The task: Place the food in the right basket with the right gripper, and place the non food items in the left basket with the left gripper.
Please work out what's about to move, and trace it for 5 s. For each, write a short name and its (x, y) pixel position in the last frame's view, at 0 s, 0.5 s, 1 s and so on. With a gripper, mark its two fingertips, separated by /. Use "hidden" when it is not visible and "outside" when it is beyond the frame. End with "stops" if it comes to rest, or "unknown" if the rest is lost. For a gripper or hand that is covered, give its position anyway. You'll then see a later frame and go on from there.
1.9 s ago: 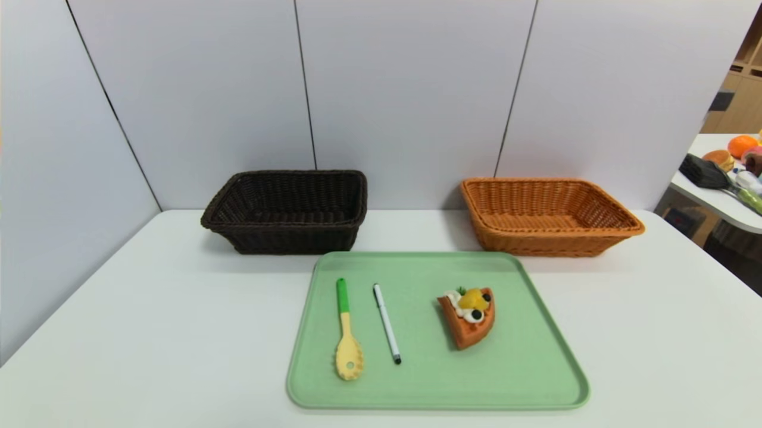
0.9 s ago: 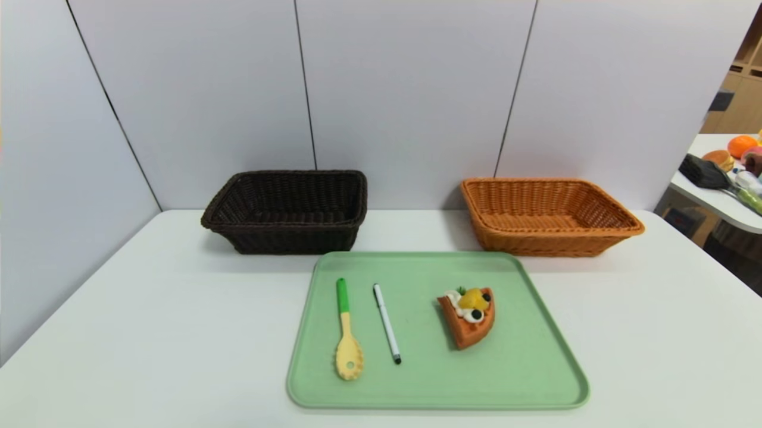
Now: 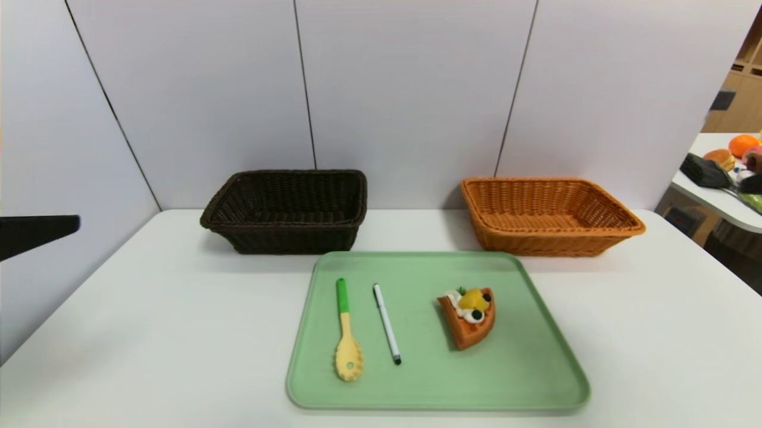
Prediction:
robot's left gripper: (8, 205)/(91, 218) (121, 236)/(189, 248) (136, 251)/(207, 256) (138, 261)/(208, 268) (139, 263)/(208, 271) (141, 262)/(211, 271) (149, 258)/(218, 267) (149, 258)/(218, 267) (147, 260)/(216, 269) (146, 258)/(215, 267) (146, 253)/(215, 261)
robot's right gripper: (727, 182)/outside (543, 233)/(624, 255) (487, 273)/(568, 291) (462, 287)/(536, 301) (451, 298)/(521, 308) (445, 304)/(513, 313) (442, 309)/(507, 317) (443, 311)/(508, 317) (442, 309)/(506, 316) (450, 313)/(488, 316) (452, 316)/(483, 318)

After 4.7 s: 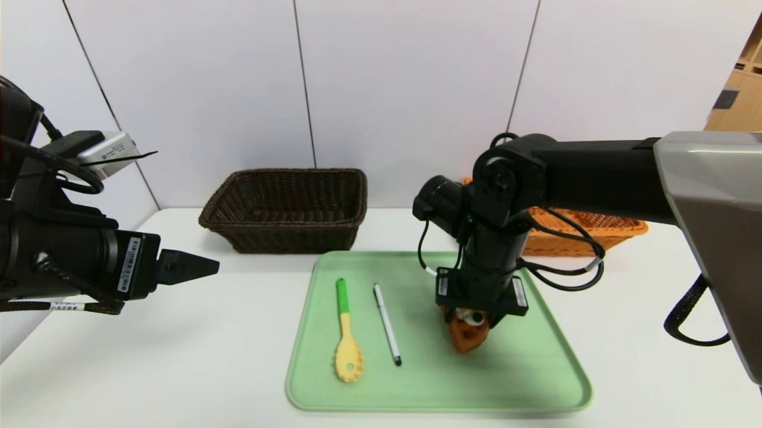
toy waffle slice with fruit: (467, 320) (461, 329) (472, 320) (503, 235) (529, 170) (536, 178) (542, 189) (546, 202) (547, 208) (545, 210) (538, 210)
robot's left gripper: (146, 254)/(215, 263) (144, 253)/(214, 262) (139, 259)/(209, 268) (135, 268)/(205, 278) (133, 279)/(204, 290) (127, 292)/(198, 304) (129, 284)/(199, 295) (133, 285)/(202, 296) stops
robot's right gripper: (453, 314)/(484, 317) (445, 322)/(478, 323) (454, 316)/(491, 313) (496, 224)/(531, 226) (532, 150)/(562, 155) (539, 168)/(566, 174) (538, 185)/(562, 192) (541, 197)/(565, 204) (539, 204)/(562, 211) (535, 205)/(565, 214) (530, 202)/(570, 214)

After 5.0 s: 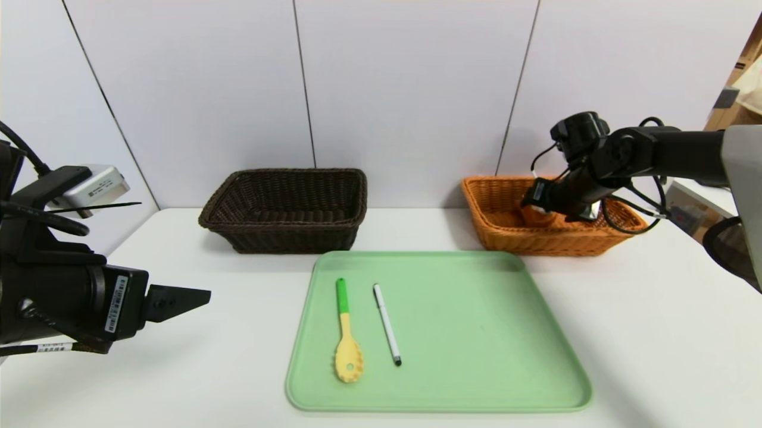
robot's left gripper: (138, 282)/(207, 293) (136, 275)/(206, 285) (130, 257)/(201, 271) (127, 253)/(198, 269) (152, 213)/(227, 229) (216, 228)/(291, 248) (240, 258)/(319, 268) (276, 274)/(352, 272) (297, 300)/(368, 302) (304, 312)/(372, 310) (308, 321)/(375, 316)
robot's right gripper: (530, 202)/(570, 214) (528, 189)/(574, 202) (547, 144)/(606, 146) (578, 135)/(646, 121) (619, 151)/(701, 135) (694, 218)/outside (685, 248)/outside (687, 256)/outside (683, 247)/outside (683, 244)/outside (678, 236)/outside

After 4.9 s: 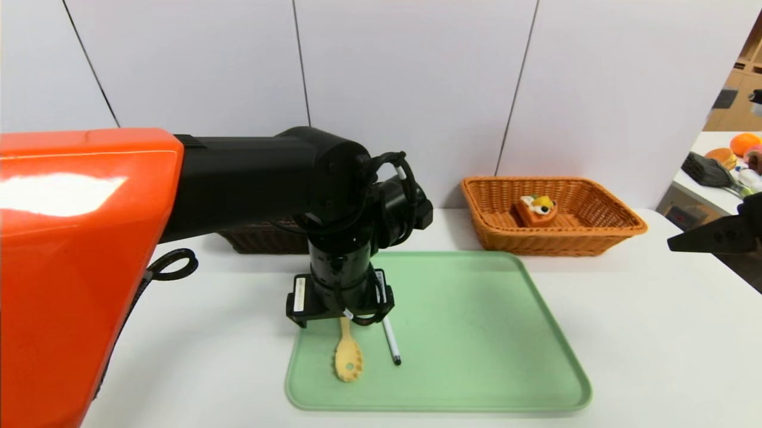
yellow pasta spoon with green handle: (346, 335) (346, 335) (346, 335) (346, 335) (346, 335) (346, 335) (346, 335) (346, 335) (345, 334) (329, 306) (299, 248)
robot's left gripper: (308, 321)/(375, 315) (314, 321)/(378, 313) (314, 325)/(377, 317) (313, 329)/(376, 321) (315, 331)/(378, 322) (313, 333)/(376, 325) (311, 332)/(374, 323) (318, 331)/(368, 324) (342, 327)/(344, 326) (342, 324)/(344, 324) (340, 300)/(342, 299)
robot's right gripper: (679, 237)/outside (674, 232)/outside (668, 223)/(757, 210) (669, 224)/(757, 210) (671, 223)/(760, 210) (668, 219)/(757, 206) (666, 210)/(754, 197) (664, 208)/(753, 196) (669, 208)/(758, 196) stops

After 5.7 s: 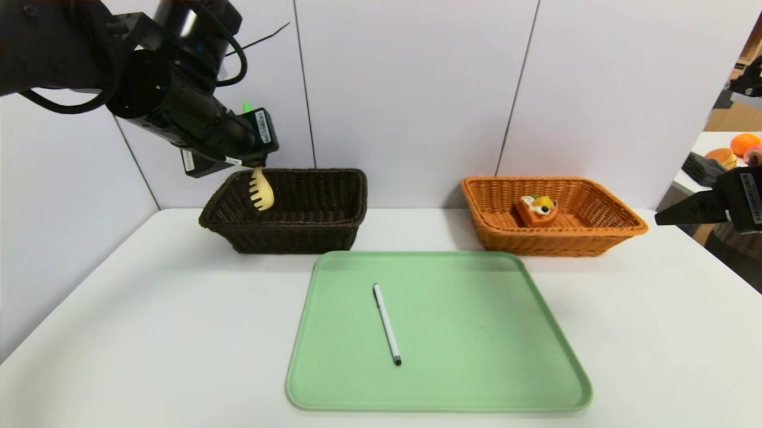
yellow pasta spoon with green handle: (256, 163) (254, 173) (253, 183) (254, 192) (266, 194) (276, 195) (276, 196) (277, 198) (288, 204) (298, 211) (305, 215)
robot's left gripper: (259, 163)/(261, 162) (248, 167)/(249, 166) (254, 178)/(256, 177) (255, 189)/(256, 188) (274, 190)/(276, 189) (278, 192)/(279, 191) (277, 193)/(278, 192) (275, 194)/(277, 193) (259, 211)/(283, 193) (252, 213)/(287, 187) (253, 194)/(305, 174)
robot's right gripper: (667, 214)/(755, 203) (672, 232)/(760, 221) (687, 237)/outside (690, 238)/outside (691, 248)/outside (694, 256)/outside (699, 261)/outside (706, 263)/outside (712, 263)/outside (715, 267)/outside (714, 271)/outside

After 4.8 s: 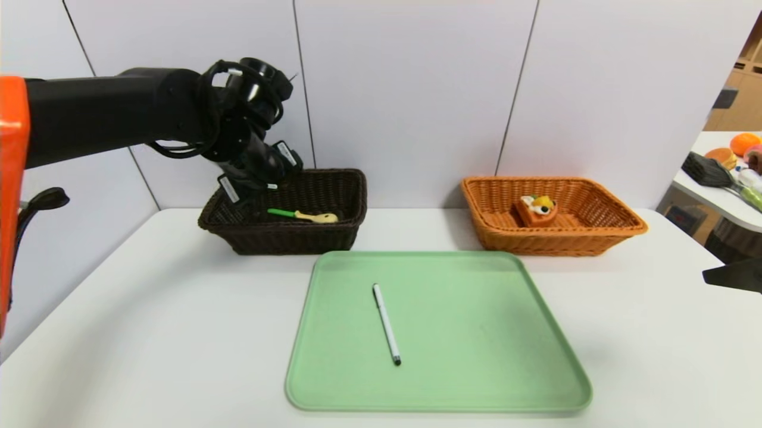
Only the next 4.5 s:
robot's left gripper: (253, 200)/(296, 174) (267, 195)/(330, 187) (310, 229)/(378, 229) (321, 283)/(391, 279) (328, 298)/(394, 292) (334, 307)/(398, 302) (340, 314)/(402, 309) stops
robot's right gripper: (714, 270)/outside (711, 273)/outside (707, 285)/outside stops

